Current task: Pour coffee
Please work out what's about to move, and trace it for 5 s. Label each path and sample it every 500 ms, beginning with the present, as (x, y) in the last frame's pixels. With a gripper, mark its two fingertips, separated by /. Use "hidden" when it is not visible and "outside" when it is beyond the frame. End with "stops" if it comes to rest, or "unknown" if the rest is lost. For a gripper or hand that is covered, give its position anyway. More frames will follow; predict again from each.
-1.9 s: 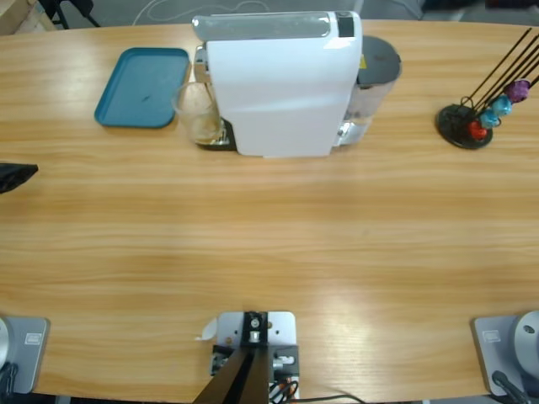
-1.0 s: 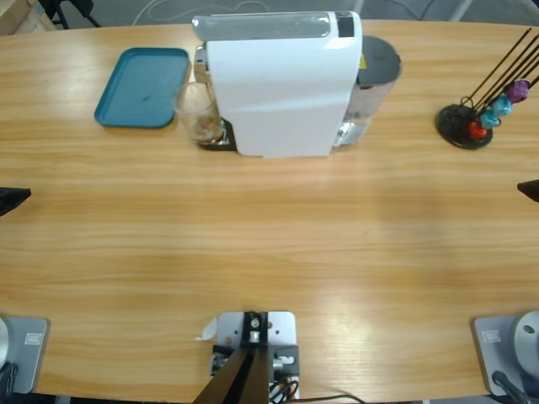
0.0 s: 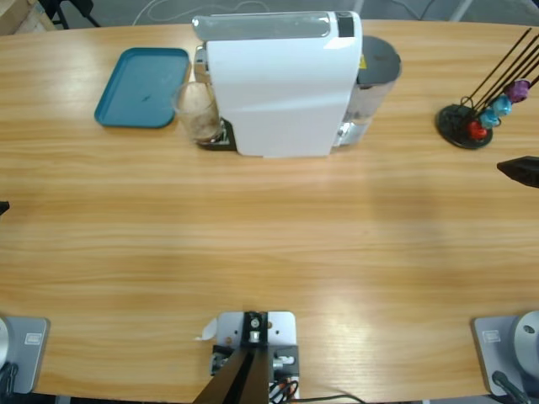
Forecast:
robot's left gripper: outside outside outside outside outside outside outside outside/(10, 176) outside/(15, 175) (2, 102)/(32, 151) (99, 68)/(129, 107)
robot's right gripper: (524, 165)/outside (510, 168)/outside (510, 168)/outside (511, 168)/outside (510, 168)/outside (511, 168)/outside (510, 168)/outside (510, 168)/outside (515, 166)/outside (513, 167)/outside (510, 168)/outside

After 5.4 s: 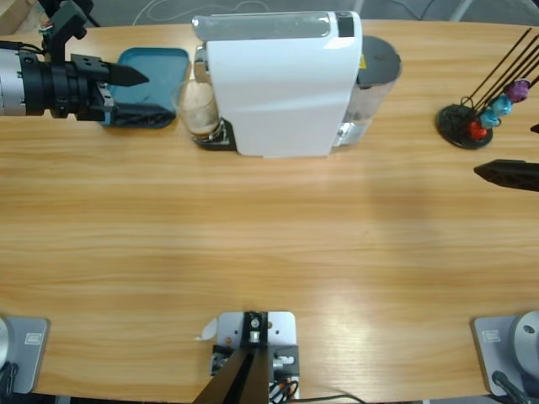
clear glass cup: (197, 109) (197, 109) (197, 110) (197, 110) (197, 110) (195, 108) (158, 89) (127, 54) (136, 61) (136, 68) (136, 68)
robot's left gripper: (127, 71)/(150, 107) (147, 67)/(169, 106) (165, 68)/(187, 105) (174, 77)/(194, 112) (186, 98)/(188, 101) (189, 97)/(189, 97) (150, 85)/(150, 85) (99, 32)/(99, 32) (123, 51)/(123, 51) (114, 58)/(136, 62) (109, 55)/(147, 64)
robot's right gripper: (496, 169)/outside (487, 173)/outside (480, 170)/(535, 130) (478, 170)/(532, 130) (477, 171)/(531, 131) stops

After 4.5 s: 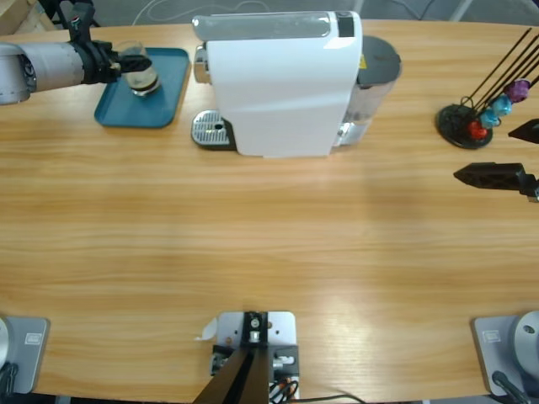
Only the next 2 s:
robot's left gripper: (114, 58)/(136, 62) (109, 55)/(147, 64) (50, 17)/(93, 33) (12, 136)/(37, 174) outside
robot's right gripper: (474, 173)/(528, 133) (475, 173)/(528, 133) (487, 170)/outside (504, 169)/outside (510, 167)/outside

